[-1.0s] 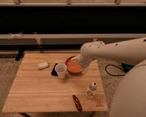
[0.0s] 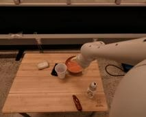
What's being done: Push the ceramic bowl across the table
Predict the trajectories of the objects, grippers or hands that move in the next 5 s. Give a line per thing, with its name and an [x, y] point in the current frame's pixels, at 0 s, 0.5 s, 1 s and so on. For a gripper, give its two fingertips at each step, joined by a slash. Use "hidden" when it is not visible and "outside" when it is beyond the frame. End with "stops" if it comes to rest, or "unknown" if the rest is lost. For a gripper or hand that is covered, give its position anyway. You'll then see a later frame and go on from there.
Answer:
robot gripper: [71, 60]/[72, 59] [71, 60]/[72, 59] [71, 60]/[72, 59] [72, 60]/[73, 58] [77, 56]/[78, 55] [82, 56]/[83, 55] [86, 56]/[87, 55] [87, 59]/[88, 58] [86, 64]/[87, 63] [84, 68]/[85, 67] [82, 69]/[82, 68]

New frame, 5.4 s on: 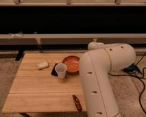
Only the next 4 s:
orange ceramic bowl: [72, 64] [70, 64] [68, 62] [66, 61] [65, 61] [64, 59] [63, 58] [61, 56] [60, 55]
robot gripper: [79, 69]/[80, 68] [77, 70]/[78, 69] [74, 70]/[74, 69] [72, 71]/[72, 70] [70, 71]/[70, 70] [69, 69]/[70, 68] [68, 68]/[68, 66] [66, 65]/[66, 64] [64, 63]/[65, 62]

